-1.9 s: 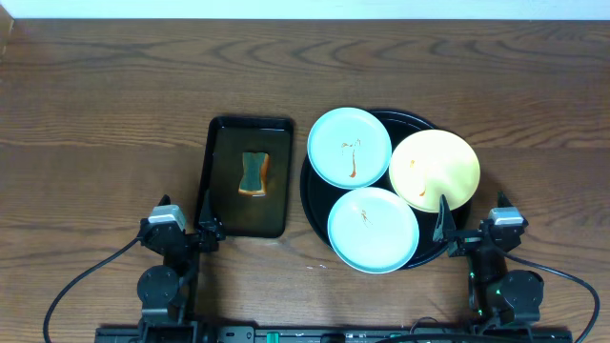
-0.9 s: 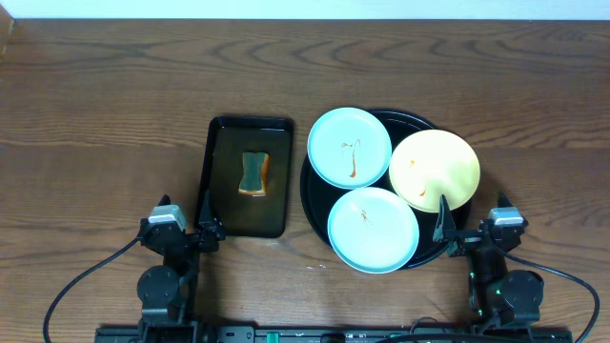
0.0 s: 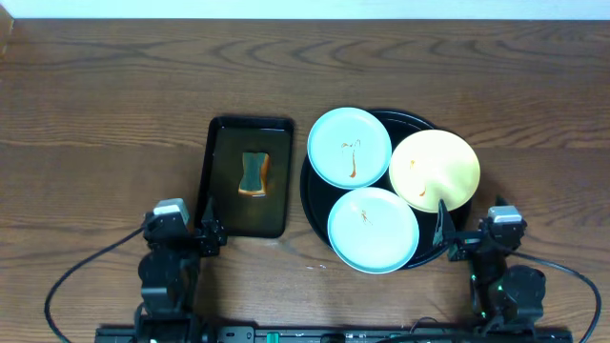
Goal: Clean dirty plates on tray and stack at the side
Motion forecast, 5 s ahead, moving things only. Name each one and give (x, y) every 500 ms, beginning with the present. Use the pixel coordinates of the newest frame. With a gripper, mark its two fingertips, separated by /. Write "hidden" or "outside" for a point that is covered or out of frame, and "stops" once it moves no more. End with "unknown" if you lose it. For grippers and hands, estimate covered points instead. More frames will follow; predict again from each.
green and orange sponge: (254, 174) (254, 174) (254, 174) (254, 174) (254, 174) (254, 174) (254, 174) (254, 145) (250, 118) (254, 140) (270, 177)
robot's left gripper: (172, 205)/(211, 200) (172, 175)/(213, 169) (194, 170)/(232, 164) (219, 159)/(254, 153) (234, 174)/(265, 171) (241, 172)/(258, 171) (252, 173)/(254, 173) (249, 137)/(251, 137) (246, 111)/(248, 110) (248, 132)/(249, 132) (273, 180)/(274, 179)
robot's right gripper: (443, 202)/(494, 198) (430, 208)/(478, 206) (404, 220)/(443, 222) (412, 222)/(432, 225) (415, 230)/(422, 231) (415, 229)/(420, 231) (416, 230)/(419, 230) (414, 229)/(420, 231) stops

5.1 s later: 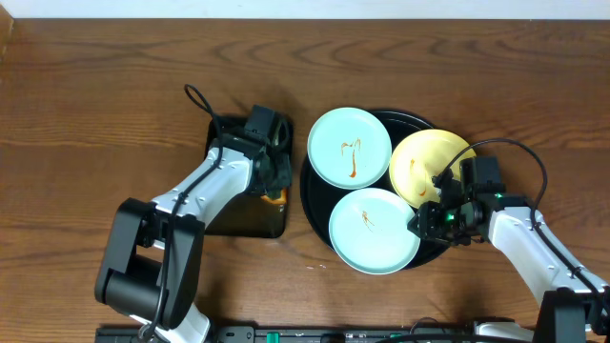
green and orange sponge: (274, 185) (286, 179) (287, 158) (349, 197) (380, 217) (362, 208) (335, 192) (277, 175) (264, 177) stops
black rectangular water tray: (245, 176) (257, 174) stops
light blue plate: (375, 231) (375, 231) (375, 231) (375, 229) (375, 228) (373, 228) (373, 228) (377, 220) (403, 191) (398, 178) (382, 171)
robot's left gripper: (276, 182)/(278, 182) (288, 176)/(290, 176) (286, 155)/(288, 155) (344, 191)/(345, 192) (394, 225)/(395, 226) (366, 213)/(368, 213) (342, 187)/(343, 187) (266, 164)/(268, 164) (260, 173)/(262, 172) stops
robot's right gripper: (410, 227)/(423, 230) (409, 227)/(423, 230) (412, 227)/(420, 230) (415, 232)/(415, 232) (415, 232)/(415, 232) (414, 233)/(414, 233) (414, 233)/(414, 233) (417, 225)/(417, 225) (452, 186)/(452, 186) (441, 178)/(441, 178) (409, 162)/(409, 162)

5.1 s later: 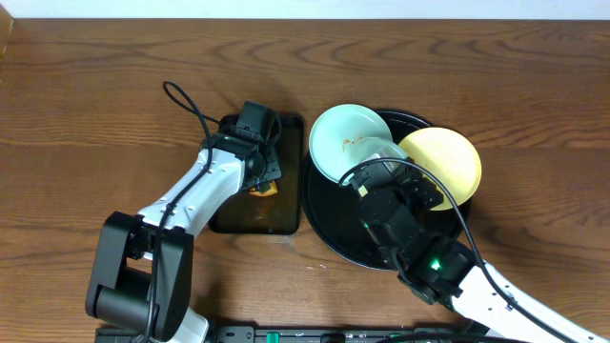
green and orange sponge: (264, 178) (264, 178) (264, 178) (264, 178) (264, 178) (264, 178) (264, 178) (264, 178) (264, 178) (287, 172) (348, 177)
light blue plate: (379, 170) (387, 169) (418, 165) (494, 152) (513, 163) (521, 166) stops
yellow plate: (436, 169) (436, 169) (436, 169) (436, 169) (436, 169) (434, 168) (431, 168) (432, 167) (435, 165) (414, 200) (395, 217)
robot's left gripper: (260, 173)/(262, 173) (260, 173)/(262, 173) (260, 173)/(262, 173) (260, 173)/(262, 173) (260, 173)/(262, 173) (260, 173)/(262, 173) (260, 173)/(262, 173) (260, 173)/(262, 173) (260, 173)/(262, 173) (265, 155)/(267, 154) (347, 174)/(349, 174)
robot's right gripper: (410, 160)/(410, 160) (414, 160)/(414, 160) (454, 154)/(454, 154) (548, 161)/(548, 161) (568, 179)/(568, 179) (492, 165)/(504, 178) (470, 171)/(482, 177) (470, 178)/(476, 181) (475, 177)/(475, 177) (451, 214)/(451, 214) (437, 223)/(437, 223)

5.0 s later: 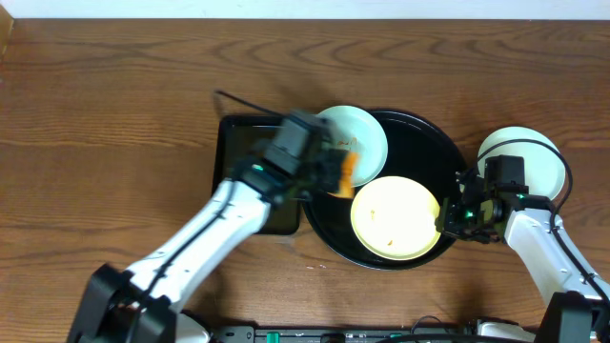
green and orange sponge: (342, 174) (405, 215) (396, 225) (373, 215) (344, 196) (294, 171) (269, 166) stops
yellow plate: (396, 217) (395, 220) (394, 218) (393, 215) (392, 215) (392, 215) (392, 215) (388, 210) (390, 192) (404, 169) (406, 168)
robot's left gripper: (340, 171)/(342, 171) (406, 214)/(408, 215) (392, 233)/(394, 234) (369, 206)/(370, 206) (351, 193)/(352, 193) (278, 158)/(280, 158) (261, 161)/(262, 161) stops
robot's right gripper: (438, 223)/(438, 223) (437, 224)/(437, 224) (437, 225)/(437, 225) (436, 226)/(436, 226) (433, 221)/(440, 224) (433, 205)/(442, 208) (431, 208)/(440, 210) (425, 212)/(425, 212) (429, 182)/(429, 182) (457, 157)/(457, 157) (442, 158)/(442, 158)

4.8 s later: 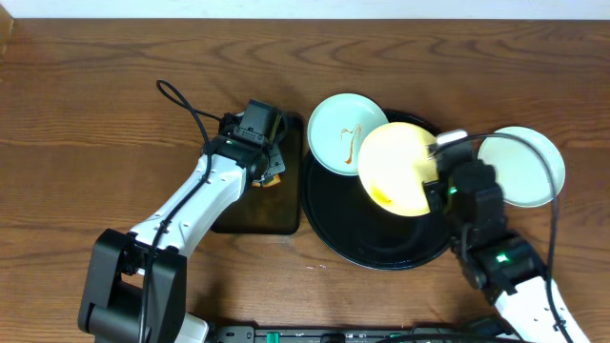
yellow plate: (402, 169) (413, 167) (423, 165) (434, 163) (490, 161) (524, 161) stops
light blue plate: (349, 134) (349, 134) (349, 134) (349, 134) (349, 134) (349, 134) (349, 134) (349, 134) (349, 134) (349, 134) (352, 146)
robot's right gripper: (449, 155)/(449, 155) (444, 154)/(444, 154) (444, 154)/(444, 154) (474, 154)/(474, 154) (539, 163)/(539, 163) (565, 182)/(565, 182) (520, 153)/(551, 185) (447, 159)/(482, 175) (403, 127)/(445, 124) (382, 131)/(403, 129) (390, 144)/(390, 144)

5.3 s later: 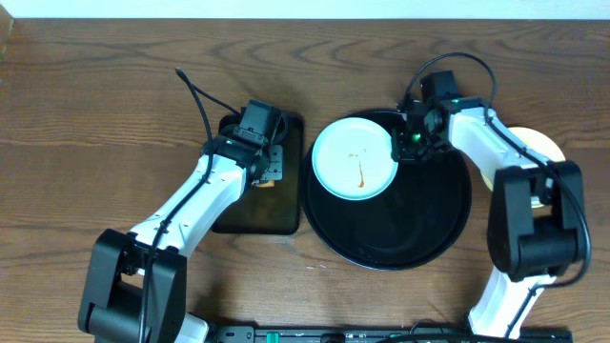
green and orange sponge: (265, 170) (298, 157) (358, 172) (370, 189) (355, 190) (318, 177) (270, 158) (260, 159) (262, 160) (287, 161) (305, 162)
light blue plate: (355, 158) (363, 182) (362, 191) (362, 191) (362, 191) (359, 189) (351, 175) (367, 166) (376, 168) (376, 182) (375, 191)
robot's left gripper: (261, 163)/(263, 163) (298, 154)/(300, 154) (358, 172)/(360, 172) (381, 202)/(383, 202) (345, 180)/(347, 180) (321, 170)/(323, 170) (257, 151)/(259, 151) (252, 154)/(254, 153) (254, 154)/(255, 153) (272, 156)/(273, 156) (333, 166)/(335, 166)
robot's right gripper: (395, 155)/(395, 155) (403, 178)/(403, 178) (400, 189)/(400, 189) (400, 189)/(400, 189) (400, 189)/(400, 189) (400, 188)/(400, 188) (384, 165)/(384, 165) (415, 171)/(415, 171) (423, 161)/(423, 161) (398, 192)/(429, 201) (405, 174)/(420, 175)

